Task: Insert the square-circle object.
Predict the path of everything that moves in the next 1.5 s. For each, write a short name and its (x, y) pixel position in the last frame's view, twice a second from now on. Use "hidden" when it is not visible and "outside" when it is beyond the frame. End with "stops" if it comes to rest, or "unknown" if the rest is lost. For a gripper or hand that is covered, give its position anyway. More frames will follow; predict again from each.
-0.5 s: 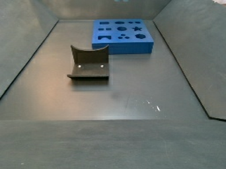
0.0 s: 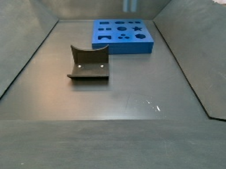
light blue two-pronged peg: (130, 6) (136, 10) stops

